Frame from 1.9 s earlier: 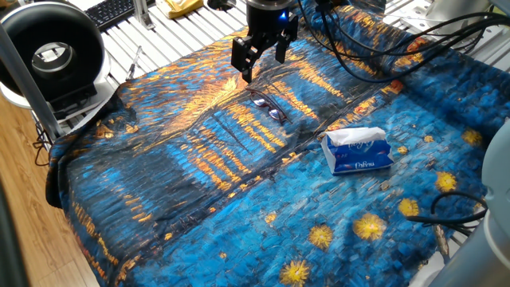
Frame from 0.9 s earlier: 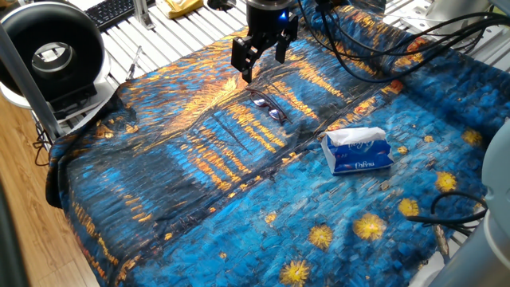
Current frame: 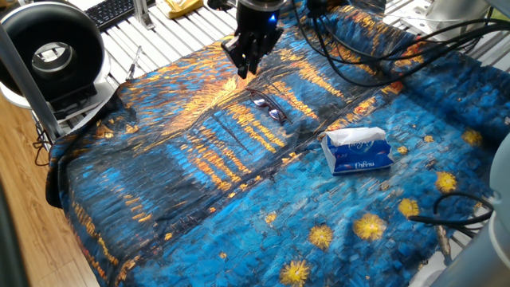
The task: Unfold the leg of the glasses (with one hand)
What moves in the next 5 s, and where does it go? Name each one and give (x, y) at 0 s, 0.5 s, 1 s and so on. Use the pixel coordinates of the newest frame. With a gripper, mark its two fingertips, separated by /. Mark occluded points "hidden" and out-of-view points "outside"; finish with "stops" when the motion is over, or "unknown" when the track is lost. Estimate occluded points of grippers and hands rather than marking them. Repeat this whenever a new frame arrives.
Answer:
gripper: (246, 74)/(247, 73) (242, 73)/(243, 73) (244, 73)/(244, 73) (255, 76)/(255, 76) (266, 85)/(266, 85) (273, 89)/(273, 89) (274, 88)/(274, 88) (273, 88)/(273, 87) (267, 85)/(268, 85) (282, 83)/(282, 83) (296, 84)/(297, 84)

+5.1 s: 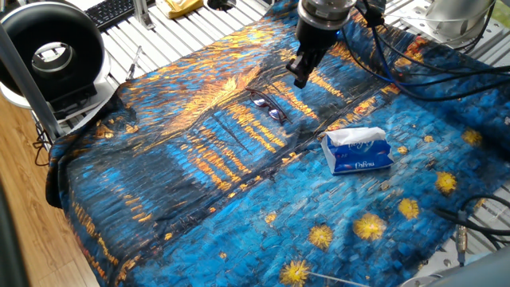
gripper: (298, 85)/(298, 85) (299, 85)/(299, 85) (296, 82)/(297, 82) (293, 79)/(294, 78) (286, 75)/(287, 75) (273, 77)/(273, 77) (265, 82)/(266, 82) (262, 87)/(264, 86) (264, 91)/(268, 88) (262, 91)/(268, 86) (258, 94)/(265, 89)

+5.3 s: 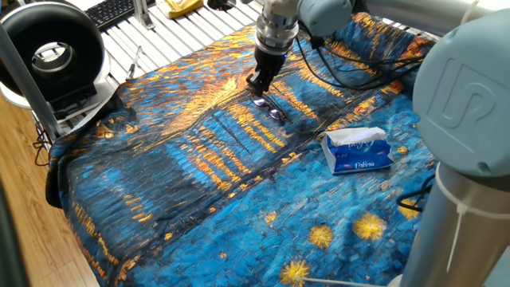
dark-framed glasses: (268, 106) (268, 106) (268, 105) (269, 104) (274, 103) (279, 102) (282, 101) (282, 100) (281, 99) (282, 99) (285, 97)
gripper: (256, 96)/(263, 90) (256, 96)/(261, 91) (259, 94)/(260, 93) (260, 92)/(261, 91) (264, 86)/(264, 86) (273, 85)/(273, 84) (275, 84)/(275, 84) (275, 83)/(275, 83) (266, 83)/(266, 82) (261, 80)/(261, 80) (270, 73)/(271, 73)

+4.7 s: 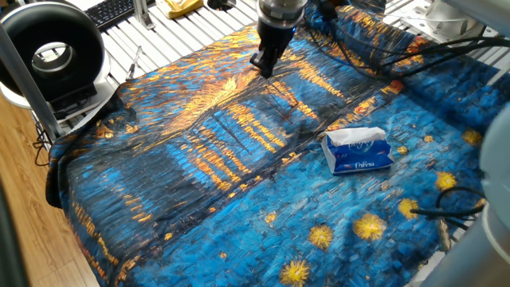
dark-framed glasses: (282, 99) (288, 96) (284, 95) (273, 90) (263, 84) (253, 79) (249, 77) (243, 75) (238, 73) stops
gripper: (264, 77)/(264, 76) (271, 71)/(272, 71) (269, 70)/(269, 69) (260, 66)/(260, 65) (248, 58)/(248, 58) (237, 53)/(237, 52) (235, 53)/(235, 53) (230, 48)/(230, 48) (226, 45)/(226, 45) stops

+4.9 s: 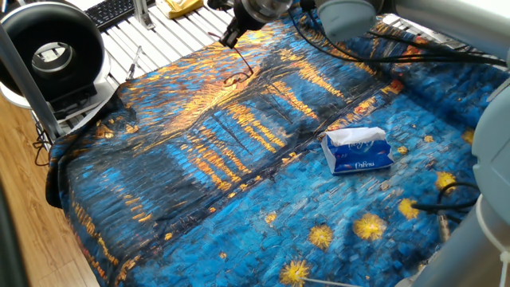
dark-framed glasses: (235, 70) (238, 71) (239, 75) (242, 82) (245, 89) (245, 92) (245, 95) stops
gripper: (224, 43)/(224, 43) (227, 44)/(227, 44) (230, 47)/(230, 46) (232, 52)/(232, 52) (233, 58)/(237, 53) (236, 64)/(240, 56) (241, 63)/(245, 57) (245, 67)/(248, 63) (250, 79)/(254, 76) (251, 84)/(253, 81) (254, 85)/(254, 85)

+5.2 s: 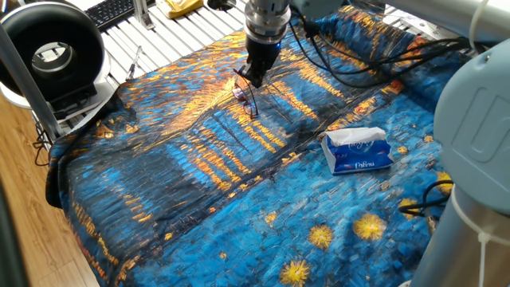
gripper: (255, 86)/(255, 85) (253, 86)/(253, 86) (250, 80)/(250, 79) (239, 82)/(239, 82) (237, 84)/(238, 84) (238, 80)/(238, 80) (236, 77)/(236, 77) (231, 78)/(231, 78) (235, 81)/(235, 81) (243, 85)/(243, 85) (251, 89)/(251, 89)

